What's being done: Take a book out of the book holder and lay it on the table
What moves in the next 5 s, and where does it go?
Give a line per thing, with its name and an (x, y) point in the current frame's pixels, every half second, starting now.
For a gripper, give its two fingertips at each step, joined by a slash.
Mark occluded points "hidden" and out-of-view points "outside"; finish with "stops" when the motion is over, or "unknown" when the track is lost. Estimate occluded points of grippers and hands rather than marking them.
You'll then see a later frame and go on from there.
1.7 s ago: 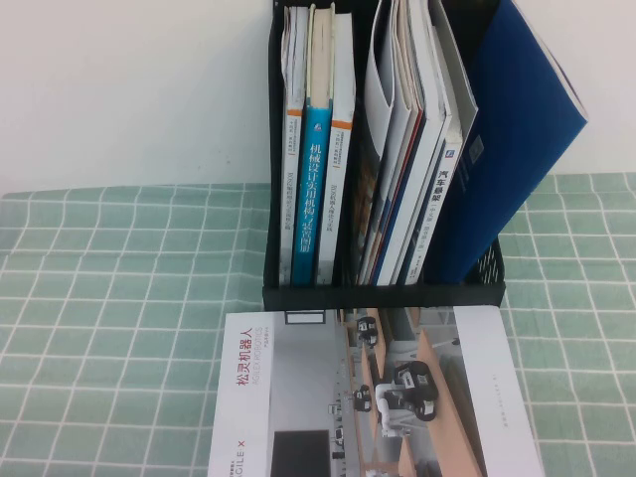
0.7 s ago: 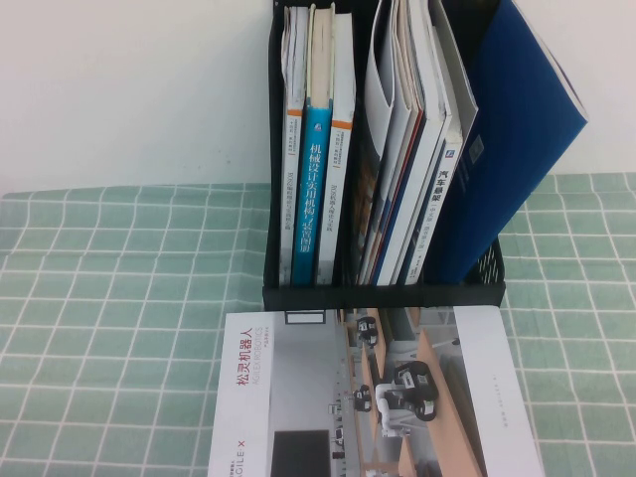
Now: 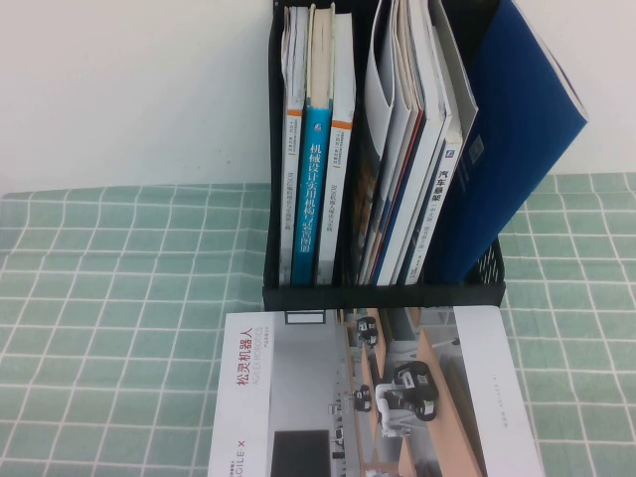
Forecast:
robot's left gripper: (7, 475)/(7, 475) (7, 475)/(7, 475) (7, 475)/(7, 475) outside outside outside outside outside (331, 28)/(331, 28) (427, 113)/(427, 113) (395, 148)/(395, 148)
robot's right gripper: outside outside outside outside outside outside outside outside outside (584, 180)/(587, 179) (515, 165)/(546, 150)

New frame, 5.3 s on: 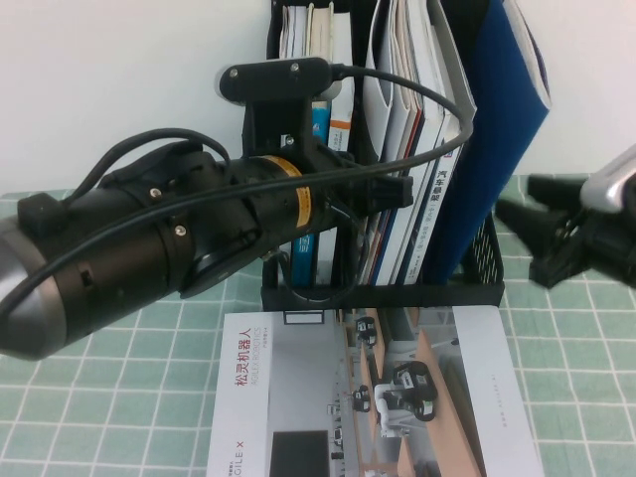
dark blue book: (484, 134) (500, 139) (500, 139) (500, 139) (500, 139) (500, 139) (530, 111) (567, 77) (529, 147) (472, 243) (396, 326)
robot's left gripper: (376, 165)/(376, 165) (374, 168)/(374, 168) (413, 139)/(413, 139) (545, 185)/(545, 185) (568, 184)/(568, 184) (502, 154)/(502, 154) (491, 143)/(491, 143) outside (218, 103)/(218, 103) (307, 261)/(308, 261) (415, 202)/(415, 202)
robot's right gripper: (496, 206)/(523, 187) (505, 185)/(533, 172) (484, 179)/(509, 169) (492, 176)/(516, 169) (491, 178)/(517, 169) (491, 178)/(517, 169) (501, 169)/(504, 168) outside (633, 71)/outside (519, 235)/(520, 230) (387, 346)/(388, 343)

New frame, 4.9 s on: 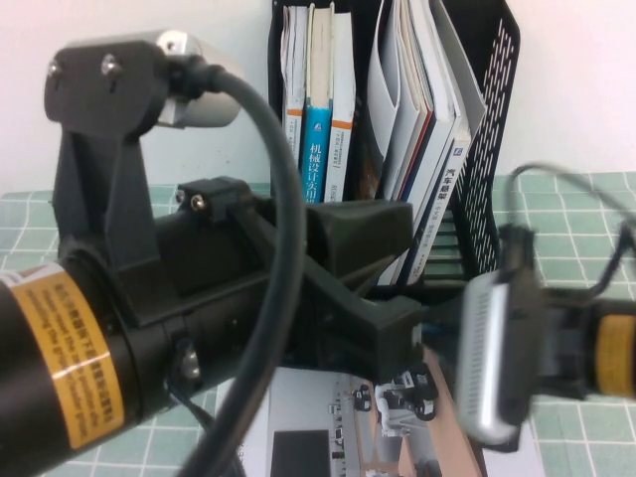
dark blue book: (402, 318) (373, 360) (362, 373) (367, 401) (369, 407) stops
robot's left gripper: (418, 207)/(419, 207) (323, 201)/(323, 201) (313, 222)/(313, 222) (315, 257)/(315, 257) (140, 175)/(140, 175) (44, 391)/(44, 391) (218, 424)/(218, 424) (222, 412)/(222, 413) (226, 427)/(226, 427) (57, 448)/(57, 448) (42, 475)/(42, 475)
robot's right gripper: (399, 326)/(399, 322) (347, 411)/(347, 408) (323, 419)/(323, 409) outside (342, 352)/(342, 350) outside outside outside stops

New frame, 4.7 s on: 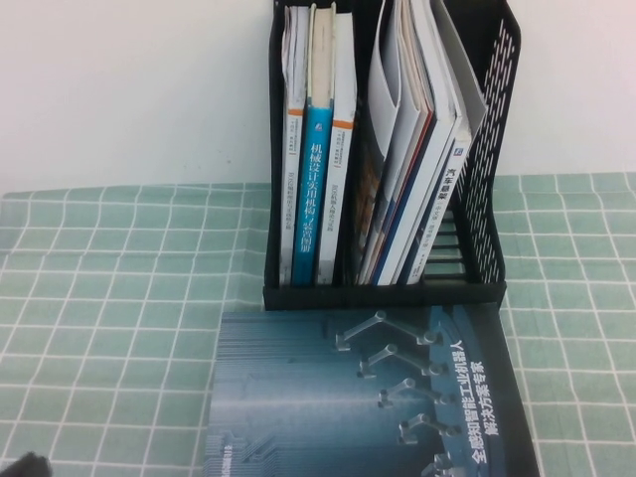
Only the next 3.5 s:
robot's left gripper: (57, 464)/(57, 464) outside outside outside stops

